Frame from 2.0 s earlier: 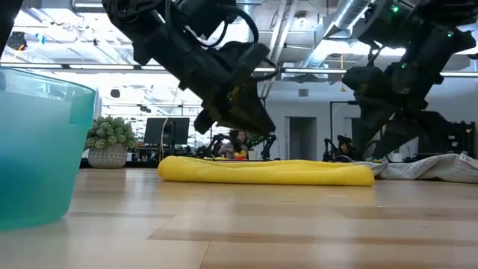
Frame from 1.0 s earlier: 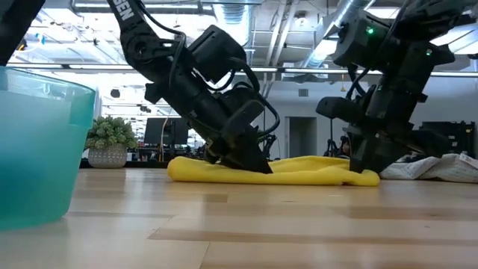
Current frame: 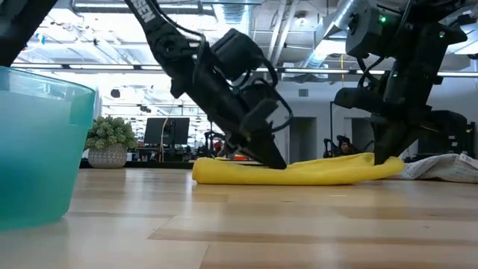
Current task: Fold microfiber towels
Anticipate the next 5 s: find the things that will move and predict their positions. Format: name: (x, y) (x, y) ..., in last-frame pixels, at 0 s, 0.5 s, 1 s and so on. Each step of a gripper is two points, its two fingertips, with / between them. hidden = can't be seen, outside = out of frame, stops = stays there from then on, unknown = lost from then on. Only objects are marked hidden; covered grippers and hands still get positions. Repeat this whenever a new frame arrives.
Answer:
yellow towel: (297, 171) (296, 172) (296, 172) (295, 172) (289, 171) (279, 169) (279, 166) (278, 160) (284, 155) (270, 155) (258, 158)
robot's left gripper: (285, 165)/(286, 164) (290, 174)/(290, 174) (287, 142)/(287, 142) (292, 173)/(292, 173) (262, 112)/(262, 112) (186, 147)/(186, 147) (200, 177)/(200, 177) (210, 178)/(210, 178) (222, 176)/(222, 176) (230, 169)/(230, 169) (230, 159)/(230, 159)
robot's right gripper: (379, 165)/(380, 166) (376, 164)/(378, 164) (374, 163)/(375, 163) (374, 163)/(376, 164) (376, 163)/(377, 164) (358, 148)/(359, 148) (351, 139)/(352, 140) (305, 108)/(306, 109) (296, 99)/(297, 100) (259, 114)/(260, 115) (242, 124)/(243, 125)

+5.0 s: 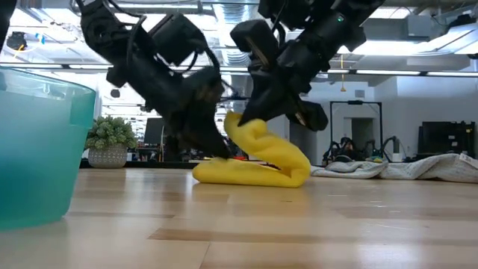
yellow towel: (258, 158) (258, 159) (267, 161) (266, 163) (265, 164) (262, 167) (258, 167) stops
robot's left gripper: (230, 159)/(230, 159) (203, 162)/(203, 162) (216, 176)/(216, 176) (220, 172)/(220, 172) (225, 163)/(225, 163) (214, 124)/(214, 124) (235, 105)/(235, 105) (228, 151)/(228, 151) (221, 170)/(221, 170) (227, 165)/(227, 165) (230, 163)/(230, 163)
robot's right gripper: (242, 124)/(243, 125) (246, 127)/(247, 128) (251, 133)/(257, 138) (239, 112)/(257, 130) (282, 126)/(293, 134) (272, 172)/(281, 177) (263, 146)/(272, 152) (260, 147)/(269, 152) (256, 137)/(264, 143) (281, 133)/(287, 138) (287, 143)/(292, 147)

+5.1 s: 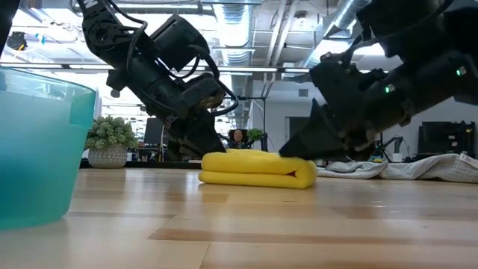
yellow towel: (258, 169) (254, 167) (252, 167) (253, 169) (253, 170) (252, 170) (252, 170) (252, 170) (252, 170) (242, 168) (240, 166)
robot's left gripper: (230, 163)/(230, 163) (240, 121)/(240, 121) (246, 146)/(246, 146) (236, 180)/(236, 180) (235, 179)/(235, 179) (254, 143)/(254, 143) (245, 176)/(245, 176) (252, 124)/(252, 124) (232, 146)/(232, 146) (231, 121)/(231, 121) (185, 47)/(185, 47)
robot's right gripper: (283, 151)/(288, 155) (273, 176)/(280, 178) (273, 177)/(279, 179) (262, 135)/(268, 139) (260, 174)/(266, 174) (260, 174)/(266, 175) (262, 164)/(267, 165) (282, 107)/(288, 115) (262, 145)/(271, 151) (251, 187)/(260, 190) (251, 178)/(252, 178)

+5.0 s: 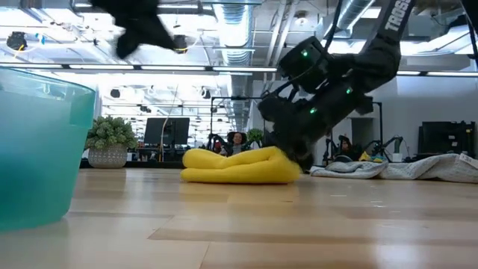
yellow towel: (240, 166) (233, 133) (231, 102) (193, 62) (140, 28) (63, 4) (41, 105) (37, 119) (34, 131) stops
teal plastic bin: (39, 146) (39, 146) (39, 146) (43, 142) (45, 139) stops
robot's left gripper: (185, 47)/(185, 47) (45, 77)/(45, 77) outside outside (64, 97)/(64, 97) (81, 22)/(81, 22) (74, 28)/(74, 28) (75, 29)/(75, 29) (87, 26)/(87, 26) (172, 17)/(174, 14) (264, 55)/(271, 41)
robot's right gripper: (251, 178)/(252, 178) (241, 110)/(242, 111) (241, 88)/(241, 89) (228, 62)/(228, 63) (173, 22)/(173, 25) outside (19, 66)/(20, 70) (22, 71)/(32, 91) (156, 50)/(154, 71) (288, 50)/(289, 60) (355, 113)/(366, 114)

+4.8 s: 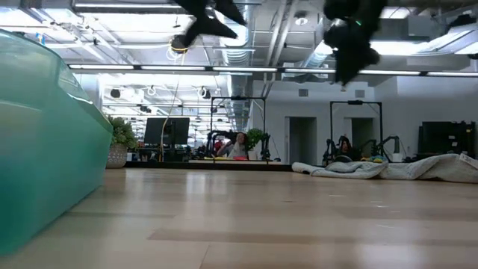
light grey waffle towel: (396, 169) (396, 169) (396, 169) (396, 169) (391, 162) (384, 159) (383, 170) (383, 170) (383, 170) (382, 170) (373, 167)
robot's left gripper: (235, 34)/(242, 24) (274, 83)/(279, 67) (264, 86)/(268, 71) (263, 86)/(267, 72) (266, 88)/(270, 75) (280, 72)/(282, 63) (282, 70)/(285, 62) (280, 92)/(278, 88) (298, 151)/(298, 153) (286, 181)/(286, 184) (266, 176)/(266, 176)
robot's right gripper: (336, 83)/(344, 86) (373, 152)/(389, 152) (369, 168)/(386, 166) (371, 170)/(373, 170) (343, 142)/(343, 142) (319, 114)/(319, 114) (301, 83)/(301, 83) (334, 90)/(336, 91) (346, 64)/(348, 67) (353, 61)/(355, 64) (396, 83)/(399, 85)

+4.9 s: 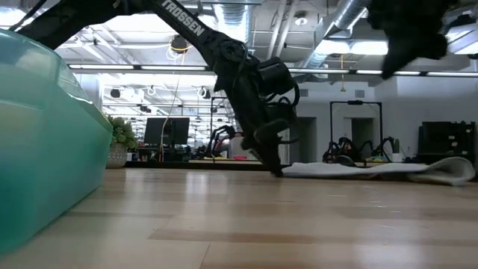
light grey waffle towel: (379, 170) (347, 155) (321, 152) (320, 152) (320, 149) (276, 117) (260, 92) (261, 94) (237, 112) (196, 121) (211, 128)
robot's left gripper: (273, 185)/(273, 185) (265, 106)/(265, 106) (260, 93)/(260, 93) (258, 94)/(258, 94) (256, 93)/(256, 93) (221, 39)/(221, 39) (209, 40)/(209, 40) (205, 41)/(205, 41) (199, 25)/(199, 25) (210, 25)/(210, 25) outside
robot's right gripper: (380, 75)/(382, 77) (406, 101)/(414, 105) (418, 128)/(433, 138) (431, 177)/(432, 172) (425, 159)/(426, 159) (369, 42)/(369, 42) (341, 45)/(341, 45) (322, 40)/(322, 40) (335, 38)/(335, 38) (311, 53)/(312, 55) (320, 53)/(321, 58)

